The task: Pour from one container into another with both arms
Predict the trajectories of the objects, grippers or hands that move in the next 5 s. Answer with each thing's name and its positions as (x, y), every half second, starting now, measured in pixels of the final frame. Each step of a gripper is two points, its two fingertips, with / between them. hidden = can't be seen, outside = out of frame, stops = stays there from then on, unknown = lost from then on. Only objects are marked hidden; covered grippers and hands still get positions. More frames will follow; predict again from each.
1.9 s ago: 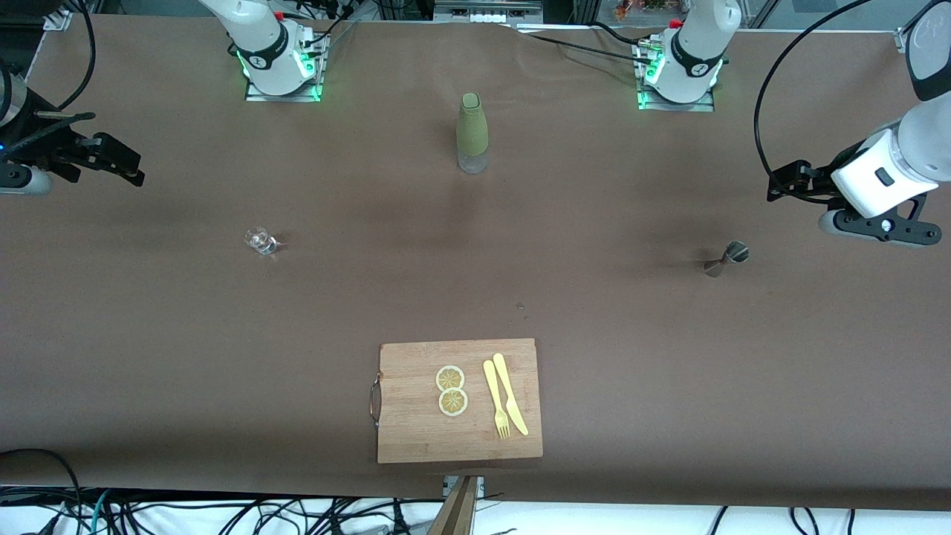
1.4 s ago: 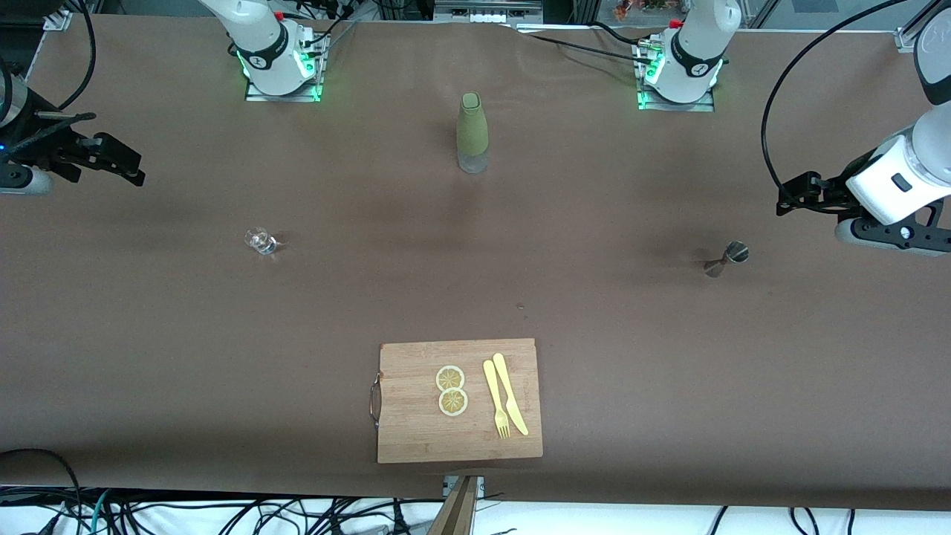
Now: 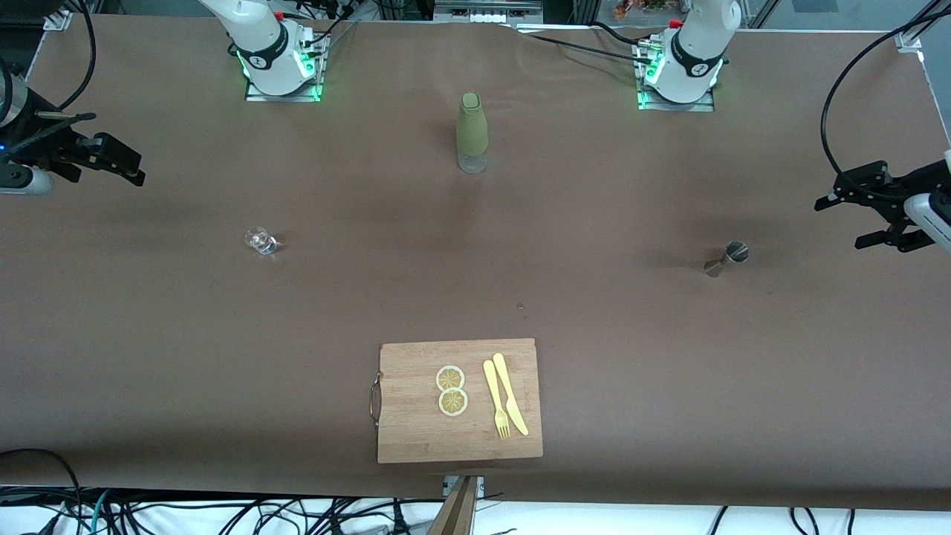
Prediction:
metal jigger: (727, 259) (727, 259) (727, 259) (727, 259) (727, 259) (727, 259) (727, 259) (726, 259) (723, 259) (712, 260) (697, 262)
robot's left gripper: (817, 207)/(854, 242) (831, 208)/(856, 254) (807, 219)/(820, 264) (781, 228)/(789, 270) (757, 234)/(764, 273) (735, 239)/(742, 276) (714, 247)/(722, 283) (706, 254)/(710, 276) (705, 264)/(706, 267) (702, 264)/(703, 267) (679, 266)/(680, 270)
robot's right gripper: (79, 177)/(138, 181) (85, 180)/(144, 183) (109, 204)/(165, 192) (137, 232)/(173, 195) (175, 261)/(186, 218) (209, 273)/(209, 231) (236, 275)/(234, 237) (251, 258)/(250, 223) (263, 258)/(261, 223) (270, 254)/(268, 227) (275, 250)/(273, 231)

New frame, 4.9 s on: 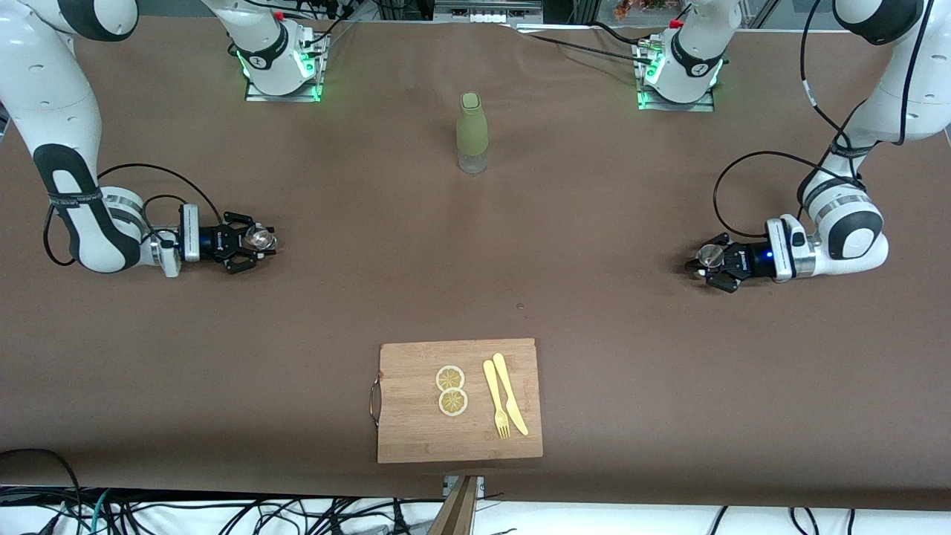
small clear glass cup: (263, 241) (270, 244) (318, 251) (373, 252) (429, 248) (475, 247) (490, 250) (496, 248) stops
metal jigger: (704, 262) (667, 265) (613, 279) (568, 274) (537, 266) (513, 260) (504, 259) stops
robot's left gripper: (685, 266)/(685, 269) (646, 270)/(646, 274) (594, 284)/(595, 287) (547, 278)/(548, 281) (524, 268)/(525, 271) (499, 261)/(500, 264) (491, 261)/(491, 265) stops
robot's right gripper: (274, 250)/(273, 230) (282, 253)/(280, 234) (328, 261)/(323, 240) (382, 263)/(380, 240) (429, 259)/(431, 236) (465, 255)/(469, 233) (472, 255)/(478, 233) stops

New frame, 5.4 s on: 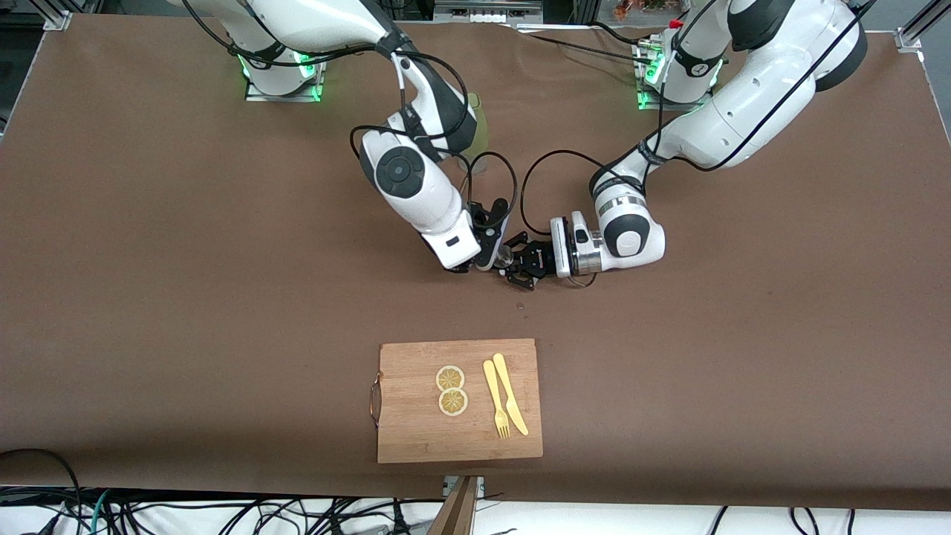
small clear glass cup: (498, 251) (463, 270) (399, 280) (329, 266) (290, 254) (274, 253) stops
metal jigger: (502, 263) (501, 264) (541, 297) (630, 304) (708, 293) (739, 281) (731, 279) (728, 278) (727, 277) (733, 275) (742, 273)
robot's left gripper: (488, 266)/(489, 269) (489, 267)/(489, 271) (530, 307)/(531, 310) (607, 325)/(608, 329) (689, 295)/(690, 298) (723, 284)/(724, 287) (709, 281)/(710, 284) (707, 282)/(708, 285) (706, 279)/(708, 289) (722, 267)/(731, 304) (738, 265)/(749, 304)
robot's right gripper: (473, 263)/(481, 243) (455, 279)/(462, 257) (401, 290)/(405, 268) (330, 278)/(329, 256) (304, 261)/(301, 241) (285, 262)/(283, 243) (282, 268)/(281, 249) (281, 270)/(280, 249) (268, 277)/(267, 242) (260, 275)/(259, 240) (260, 275)/(259, 240)

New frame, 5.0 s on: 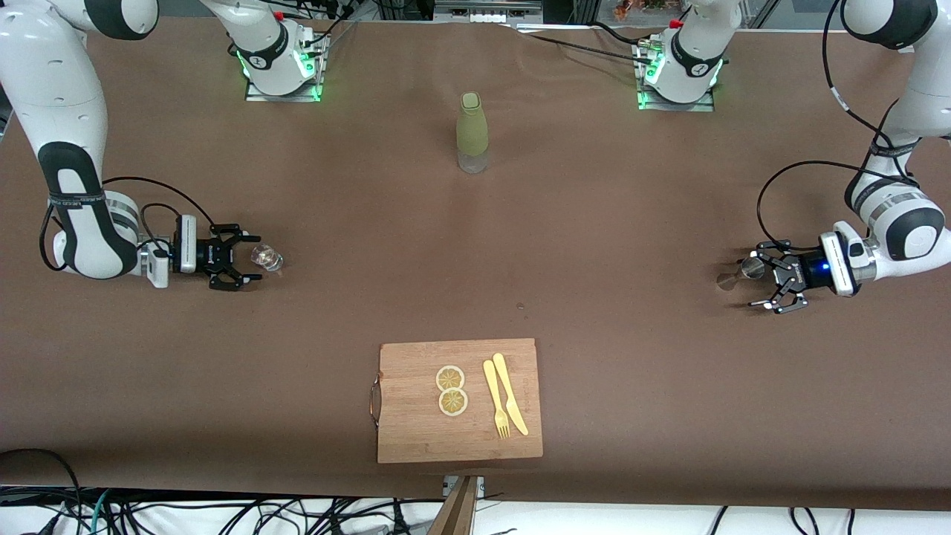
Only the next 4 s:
robot's left gripper: (738, 265)/(749, 304) (759, 261)/(770, 301) (778, 252)/(788, 292) (812, 242)/(826, 279) (817, 248)/(846, 272) (794, 229)/(841, 234) (781, 186)/(834, 182) (804, 157)/(863, 154) (811, 148)/(870, 149)
robot's right gripper: (260, 275)/(259, 240) (247, 269)/(243, 233) (209, 265)/(208, 224) (194, 257)/(208, 214) (203, 241)/(240, 207) (175, 200)/(228, 183) (126, 166)/(183, 165) (85, 158)/(145, 164) (55, 173)/(114, 180)

